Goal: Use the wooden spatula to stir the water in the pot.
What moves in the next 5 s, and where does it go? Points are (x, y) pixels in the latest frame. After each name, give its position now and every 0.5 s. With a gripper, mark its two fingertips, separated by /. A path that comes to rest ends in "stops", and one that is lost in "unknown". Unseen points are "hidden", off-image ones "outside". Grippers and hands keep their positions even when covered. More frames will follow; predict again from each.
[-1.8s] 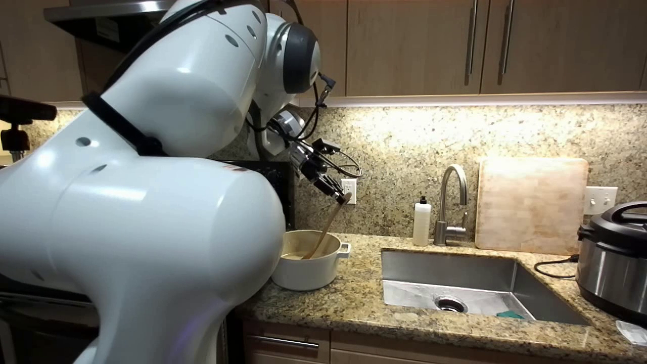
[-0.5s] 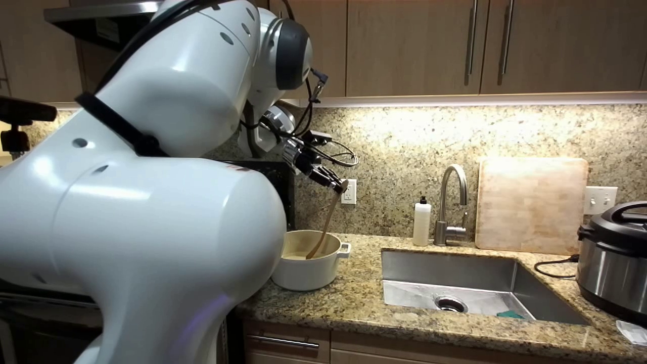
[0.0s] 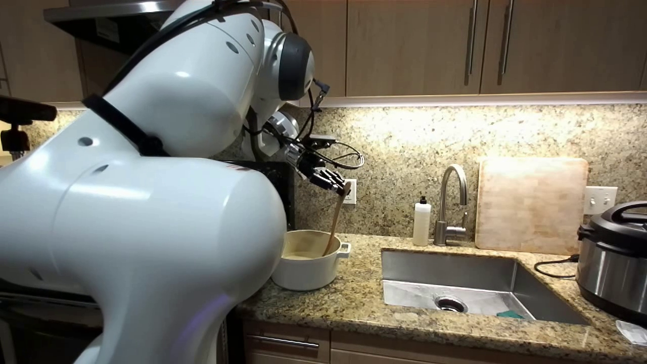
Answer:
wooden spatula: (334, 227) (311, 238) (312, 240) (315, 241) (317, 241) (312, 238) (312, 234) (320, 231) (329, 226) (319, 224) (313, 229)
gripper: (349, 193)/(344, 195) (335, 212)/(331, 213) (334, 213)/(330, 213) (344, 213)/(340, 214) (352, 213)/(348, 212) (339, 213)/(336, 211) (328, 204)/(325, 204) (334, 198)/(330, 200) (341, 189)/(335, 191) (328, 188)/(323, 190) (321, 199)/(318, 199)

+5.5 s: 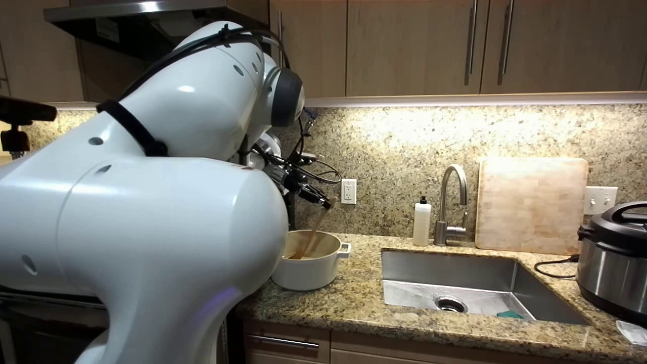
wooden spatula: (311, 237) (318, 239) (321, 239) (312, 241) (308, 243) (318, 241) (327, 238) (327, 237) (325, 239) (324, 244) (320, 248)
gripper: (333, 206)/(330, 207) (343, 210)/(340, 211) (345, 209)/(342, 210) (336, 218)/(333, 218) (335, 220)/(331, 221) (342, 214)/(338, 215) (357, 209)/(353, 210) (353, 205)/(351, 205) (350, 211)/(349, 210) (359, 223)/(358, 223) (356, 227)/(354, 227)

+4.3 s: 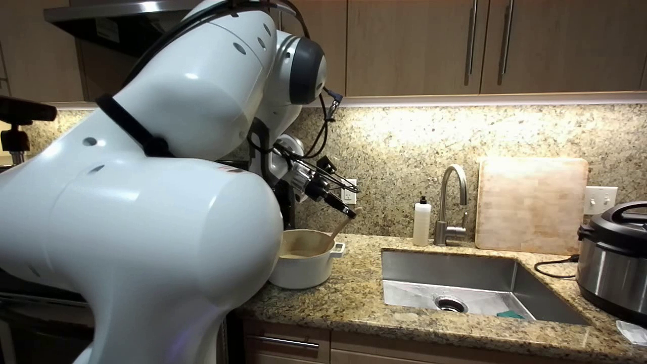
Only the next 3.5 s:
wooden spatula: (327, 242) (322, 246) (318, 250) stops
gripper: (356, 217)/(355, 217) (357, 226)/(356, 227) (356, 226)/(353, 226) (352, 219)/(353, 224) (361, 228)/(369, 237) (362, 238)/(373, 253) (358, 229)/(367, 245) (352, 214)/(357, 224)

